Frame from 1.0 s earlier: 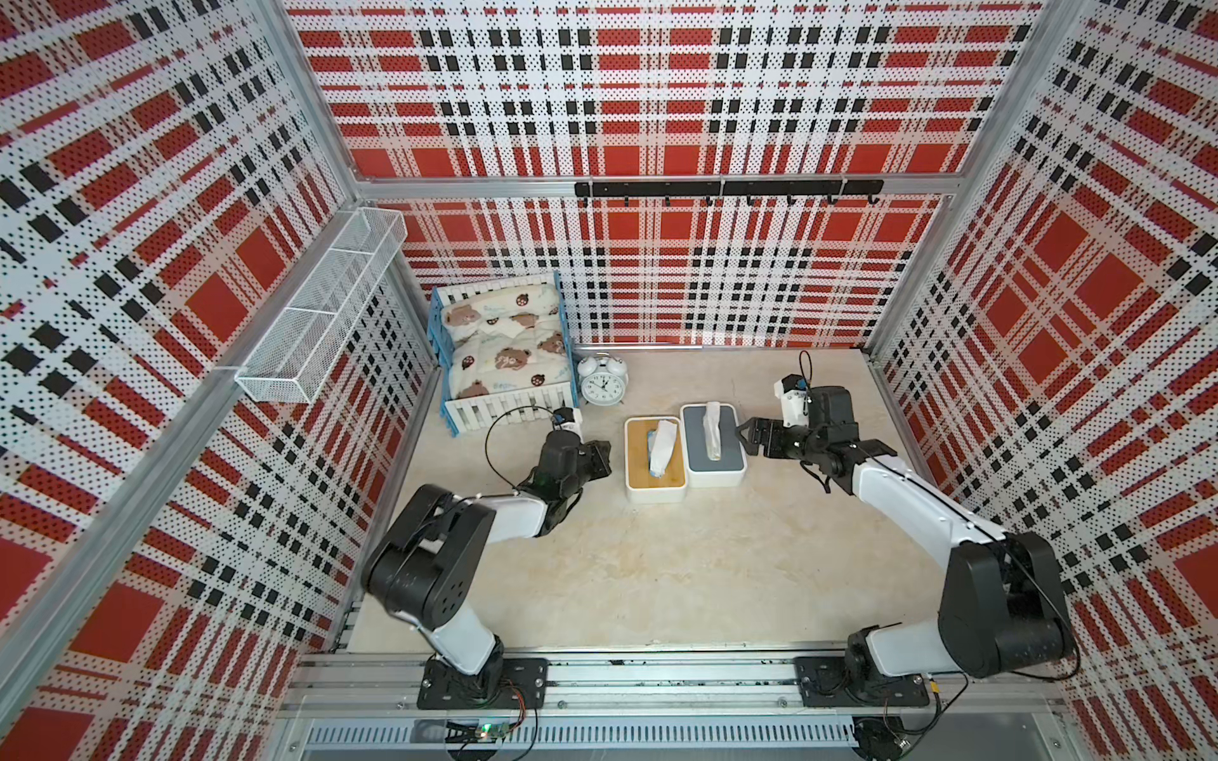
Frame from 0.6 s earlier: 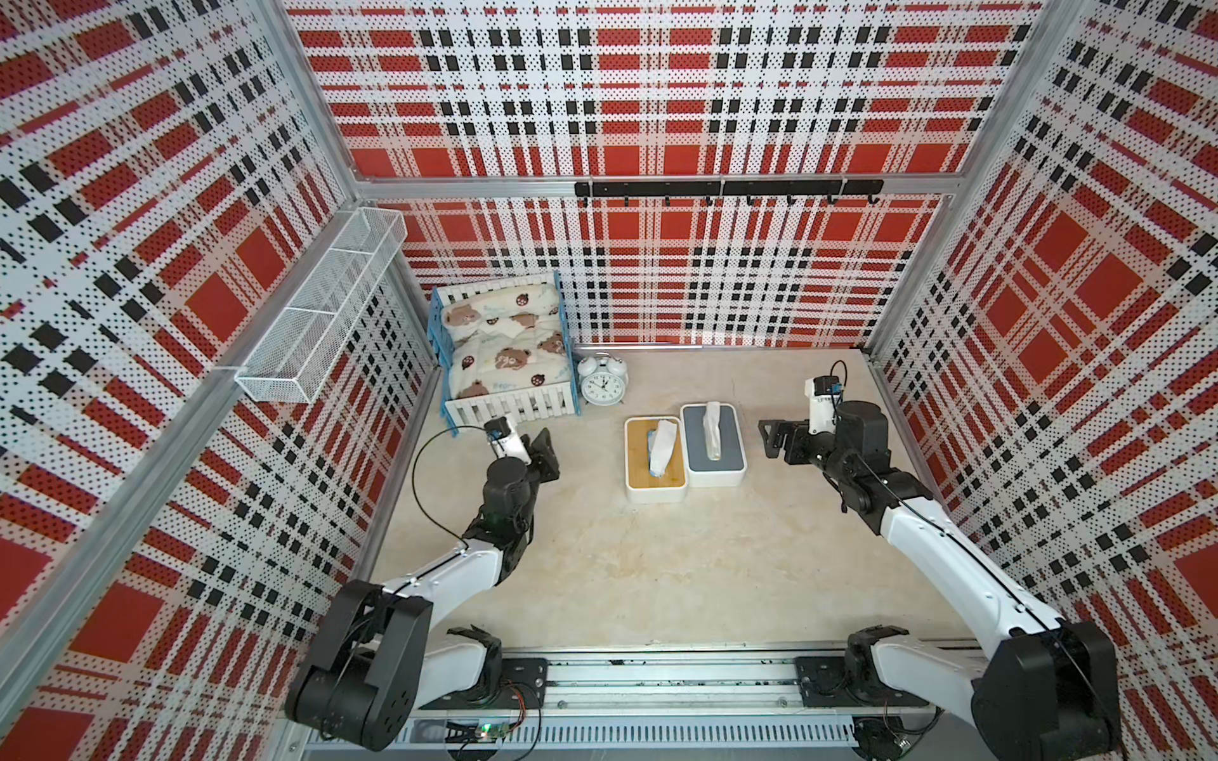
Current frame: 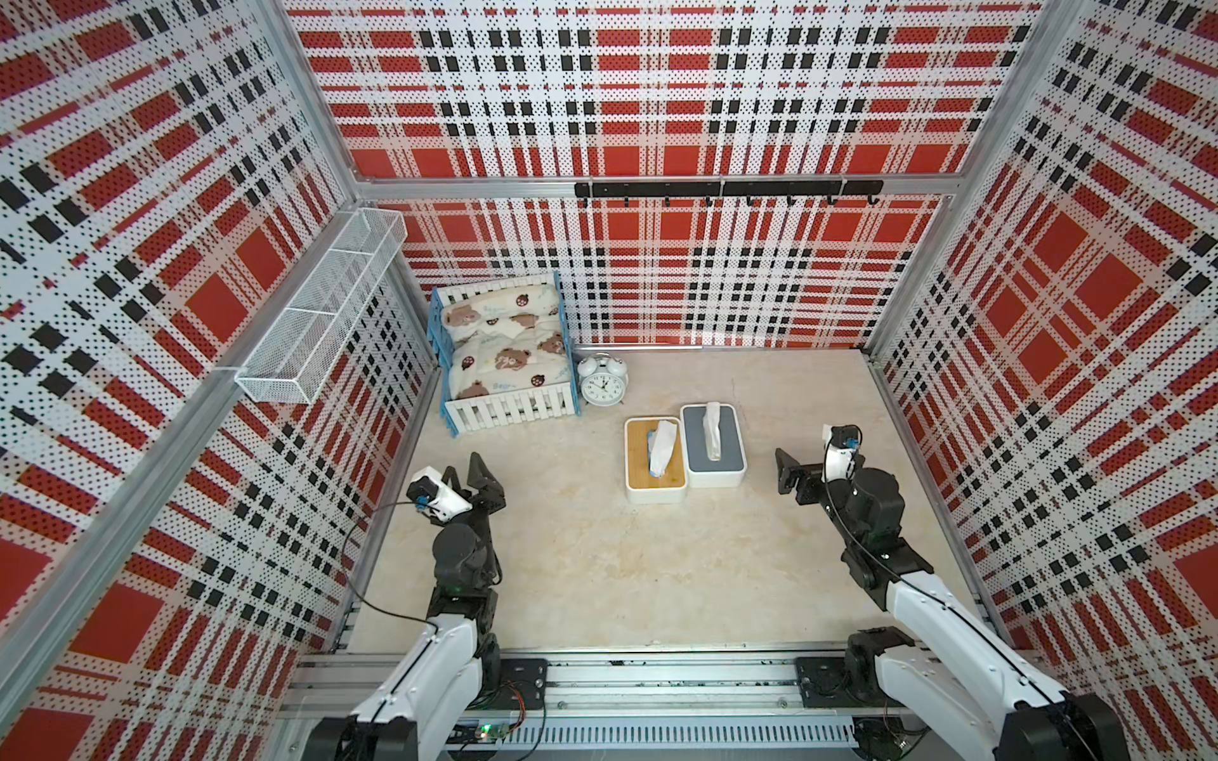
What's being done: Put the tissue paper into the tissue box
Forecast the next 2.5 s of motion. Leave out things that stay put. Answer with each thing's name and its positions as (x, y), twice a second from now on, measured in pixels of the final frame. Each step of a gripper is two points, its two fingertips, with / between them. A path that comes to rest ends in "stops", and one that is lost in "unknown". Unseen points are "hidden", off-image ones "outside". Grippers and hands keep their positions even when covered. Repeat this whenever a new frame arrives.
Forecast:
robot's left gripper: (449, 469)/(475, 455) (444, 475)/(470, 462) (447, 458)/(492, 442) (469, 447)/(517, 439) stops
robot's right gripper: (779, 451)/(826, 447) (788, 456)/(838, 452) (790, 457)/(840, 456) (806, 445)/(857, 451) stops

